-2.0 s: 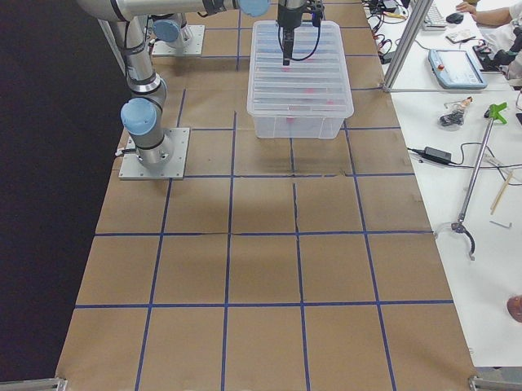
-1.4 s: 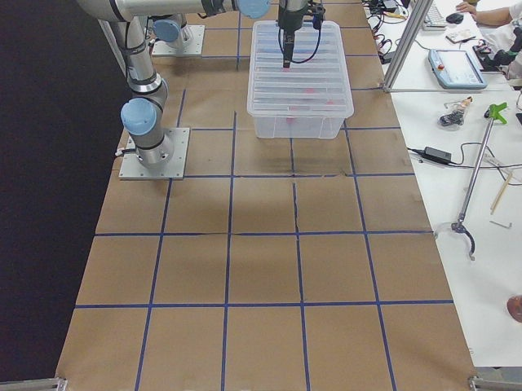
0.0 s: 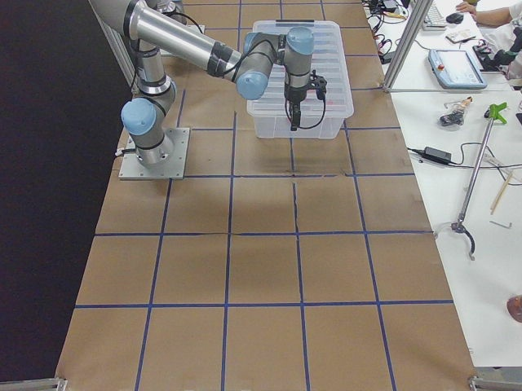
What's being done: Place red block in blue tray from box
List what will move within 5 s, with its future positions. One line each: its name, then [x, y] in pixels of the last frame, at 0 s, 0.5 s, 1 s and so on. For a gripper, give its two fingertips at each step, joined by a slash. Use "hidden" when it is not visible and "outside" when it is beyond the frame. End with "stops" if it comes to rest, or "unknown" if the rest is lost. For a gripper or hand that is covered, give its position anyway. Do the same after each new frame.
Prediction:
clear plastic box lid: [299, 67] [300, 79] [300, 91] [300, 103] stops
robot's left gripper: outside outside outside outside [289, 2]/[270, 4] [295, 31]/[277, 33] [294, 52]/[277, 54] [294, 63]/[277, 65] [293, 68]/[279, 69] [293, 63]/[286, 64] [298, 34]/[291, 35]
robot's right gripper: [291, 112]/[293, 129] [290, 123]/[293, 141] [287, 140]/[292, 159] [284, 154]/[289, 175] [288, 153]/[293, 173] [296, 116]/[298, 135] [294, 68]/[292, 85] [289, 46]/[285, 62] stops

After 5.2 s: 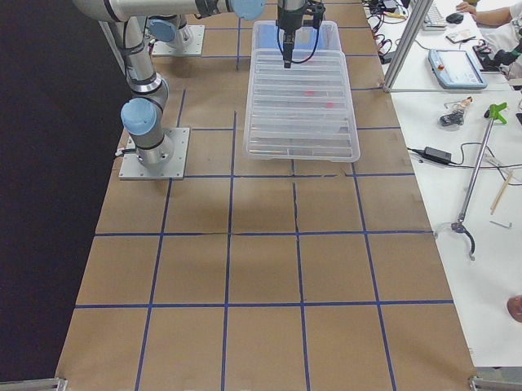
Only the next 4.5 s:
clear plastic box lid: [301, 105] [301, 105] [301, 105] [301, 99] [301, 90] [301, 81] [301, 76] [300, 73] stops
robot's left gripper: [299, 16]/[292, 18] [298, 6]/[292, 7] [294, 24]/[288, 25] [294, 34]/[288, 34] [297, 32]/[286, 34] [300, 10]/[283, 13] outside outside outside outside
robot's right gripper: [290, 52]/[287, 68] [292, 96]/[293, 116] [294, 157]/[297, 180] [289, 169]/[290, 191] [291, 158]/[293, 180] [292, 138]/[294, 159] [288, 124]/[288, 144] [295, 113]/[296, 133] [291, 73]/[290, 91] [286, 50]/[283, 66]

